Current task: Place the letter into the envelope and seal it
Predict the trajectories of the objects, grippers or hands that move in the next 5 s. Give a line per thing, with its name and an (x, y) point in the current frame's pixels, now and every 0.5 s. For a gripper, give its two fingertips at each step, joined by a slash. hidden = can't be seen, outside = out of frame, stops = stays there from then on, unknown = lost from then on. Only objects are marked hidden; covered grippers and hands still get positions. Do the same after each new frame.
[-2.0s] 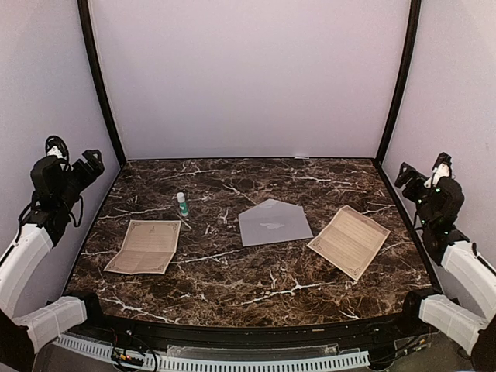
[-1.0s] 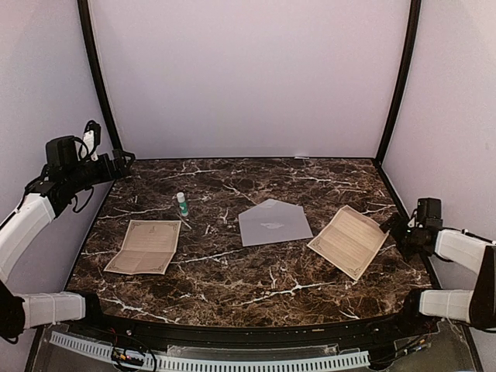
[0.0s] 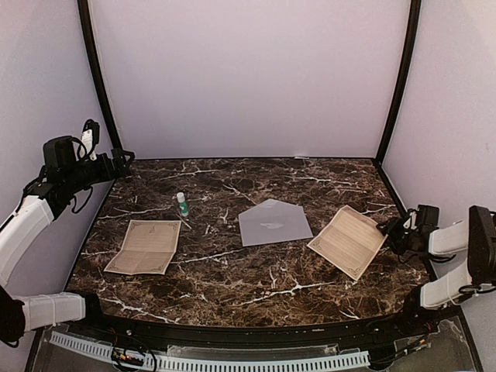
cream letter sheet: (349, 242) (347, 237) (345, 233) (354, 191) (317, 173) (280, 167) (254, 159) (236, 153) (236, 153) (236, 158) (234, 176)
robot's left gripper: (111, 161)/(133, 155) (112, 161)/(134, 155) (114, 163)/(136, 158) (138, 157)/(157, 156) (171, 150)/(183, 157) (189, 155)/(196, 166) (199, 166)/(205, 176) (206, 170)/(207, 176) (206, 173)/(206, 176) (206, 174)/(206, 174) (203, 178)/(203, 179)
robot's right gripper: (379, 225)/(386, 237) (377, 225)/(381, 233) (376, 221)/(376, 221) (379, 169)/(379, 169) (334, 150)/(334, 150) (278, 127)/(278, 127) (269, 123)/(269, 123) (269, 122)/(269, 122) (271, 122)/(271, 122) (272, 124)/(272, 123) (281, 128)/(286, 121)

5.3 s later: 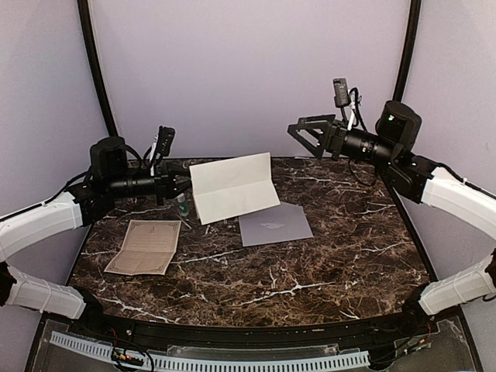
cream letter sheet: (233, 188) (241, 202) (249, 219) (250, 226) (250, 230) (250, 222) (249, 212) (249, 210) (247, 193) (245, 176) (245, 172)
robot's left gripper: (201, 178)/(202, 178) (205, 182)/(205, 182) (218, 198)/(218, 198) (222, 207)/(222, 207) (221, 208)/(221, 208) (199, 168)/(202, 189) (219, 179)/(219, 194) (220, 185)/(219, 191) (215, 182)/(215, 183) (206, 165)/(206, 165) (205, 159)/(205, 159)
robot's right gripper: (289, 129)/(299, 122) (273, 149)/(287, 139) (252, 180)/(262, 169) (245, 206)/(248, 200) (248, 211)/(248, 211) (257, 195)/(257, 195) (252, 192)/(252, 191) (252, 192)/(252, 192) (259, 187)/(268, 173) (290, 163)/(299, 154) (286, 169)/(289, 162)

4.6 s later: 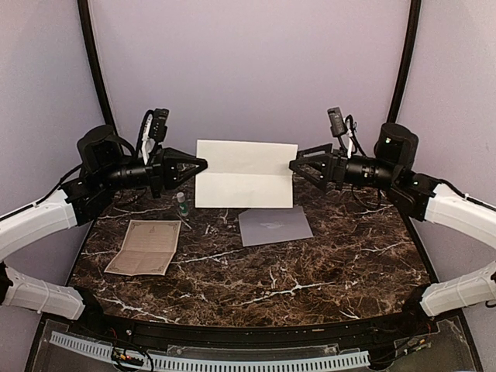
cream letter sheet: (245, 174) (245, 172) (246, 169) (242, 171) (239, 174) (233, 178) (231, 176) (230, 175) (227, 178) (224, 182) (232, 183)
robot's left gripper: (206, 163)/(206, 164) (205, 159)/(205, 159) (206, 159)/(206, 159) (211, 161)/(211, 161) (220, 168)/(220, 168) (223, 169)/(223, 169) (227, 169)/(227, 169) (229, 173)/(229, 173) (230, 174)/(230, 174) (229, 173)/(232, 178) (231, 177)/(235, 182)
robot's right gripper: (290, 165)/(297, 156) (281, 174)/(283, 168) (276, 171)/(276, 171) (266, 165)/(266, 165) (250, 173)/(250, 173) (234, 181)/(234, 181) (225, 182)/(230, 179) (222, 187)/(232, 181) stops

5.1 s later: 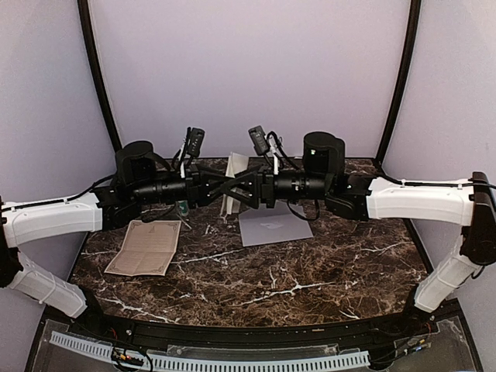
cream letter sheet: (234, 184) (227, 212) (219, 240) (218, 246) (218, 246) (218, 245) (217, 227) (214, 165) (213, 167) (214, 187) (216, 206)
robot's left gripper: (231, 177)/(236, 183) (232, 179)/(236, 183) (219, 186)/(225, 190) (187, 224)/(196, 221) (187, 248)/(197, 241) (197, 252)/(205, 245) (202, 233)/(203, 233) (193, 161)/(193, 161) (192, 165)/(192, 165) (179, 158)/(188, 166) (191, 151)/(197, 166)
robot's right gripper: (221, 189)/(229, 182) (220, 191)/(228, 184) (228, 192)/(240, 184) (240, 221)/(254, 219) (232, 225)/(244, 224) (232, 226)/(245, 225) (242, 213)/(256, 211) (265, 186)/(280, 175) (241, 194)/(244, 191) (242, 198)/(242, 198) (251, 223)/(251, 223)

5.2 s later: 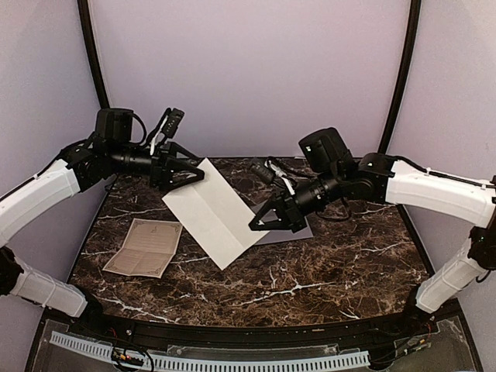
cream letter sheet: (216, 214) (215, 217) (215, 221) (216, 209) (217, 197) (217, 190) (216, 187) (217, 189) (219, 191) (221, 190) (224, 189)
robot's left gripper: (201, 163)/(202, 174) (203, 167)/(202, 172) (206, 164)/(206, 171) (207, 169)/(207, 170) (193, 153)/(193, 153) (188, 146)/(188, 146) (189, 146)/(189, 146) (207, 161)/(207, 161) (223, 171)/(223, 172) (231, 174)/(231, 174) (231, 172)/(231, 172)
robot's right gripper: (251, 227)/(251, 227) (251, 230)/(251, 230) (250, 230)/(250, 230) (251, 227)/(252, 223) (267, 205)/(276, 196) (263, 192)/(264, 189) (262, 183)/(262, 183) (247, 184)/(248, 184) (236, 180)/(237, 180) (234, 176)/(234, 176) (233, 174)/(234, 174)

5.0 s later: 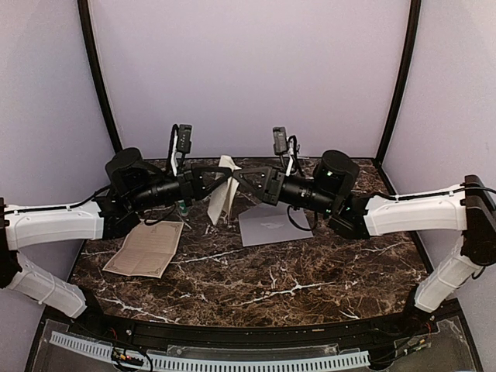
cream letter sheet: (224, 189) (228, 191) (226, 188) (219, 187) (217, 188) (220, 191) (224, 201) (239, 252) (254, 292) stops
robot's left gripper: (231, 172)/(231, 172) (231, 170)/(231, 170) (231, 170)/(231, 170) (231, 172)/(231, 172) (231, 171)/(231, 171) (231, 173)/(231, 173) (226, 172)/(226, 172) (211, 166)/(211, 166) (213, 209)/(219, 211) (223, 269)/(233, 265) (224, 287)/(236, 282)
robot's right gripper: (233, 174)/(234, 174) (230, 179)/(232, 178) (229, 180)/(233, 179) (228, 185)/(233, 183) (221, 186)/(228, 184) (225, 182)/(225, 182) (232, 182)/(240, 181) (267, 170)/(281, 163) (268, 221)/(286, 216) (285, 243)/(304, 245) (277, 260)/(294, 263)

